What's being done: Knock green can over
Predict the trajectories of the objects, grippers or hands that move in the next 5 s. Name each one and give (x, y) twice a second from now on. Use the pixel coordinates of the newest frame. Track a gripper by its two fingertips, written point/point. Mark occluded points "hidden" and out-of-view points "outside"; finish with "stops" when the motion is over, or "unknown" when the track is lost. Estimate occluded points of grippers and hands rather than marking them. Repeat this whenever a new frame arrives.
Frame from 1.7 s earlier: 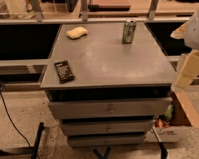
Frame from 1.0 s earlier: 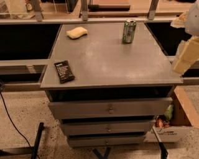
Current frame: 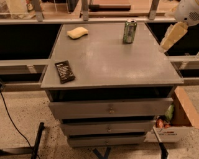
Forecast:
robot gripper: (161, 50)/(165, 15) (156, 47)/(163, 16) (151, 44)/(161, 17) (147, 43)/(159, 17) (144, 43)/(157, 17) (139, 43)/(155, 18) (135, 44)/(151, 21) (131, 45)/(147, 23) (128, 43)/(145, 23) (124, 41)/(141, 23) (122, 40)/(137, 24)

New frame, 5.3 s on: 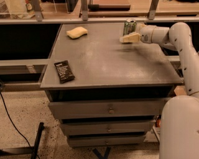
green soda can: (129, 31) (129, 31) (129, 31) (129, 31) (128, 31) (128, 32) (126, 31) (125, 28) (128, 31) (133, 35) (132, 40)
robot gripper: (121, 40)/(135, 25) (121, 39)/(133, 25) (120, 38)/(130, 25) (120, 37)/(128, 26) (121, 35)/(127, 29) (122, 35)/(126, 30) (121, 35)/(123, 29) (120, 34)/(122, 28) (124, 37)/(126, 31) (130, 43)/(131, 36) (129, 48)/(131, 41)

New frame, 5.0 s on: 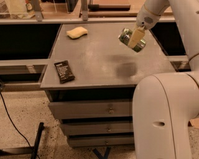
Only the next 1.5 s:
green soda can: (132, 40) (131, 46) (131, 49) (131, 51)
robot gripper: (129, 48)/(131, 41) (129, 53)/(131, 47) (129, 56)/(131, 49) (129, 58)/(131, 51)

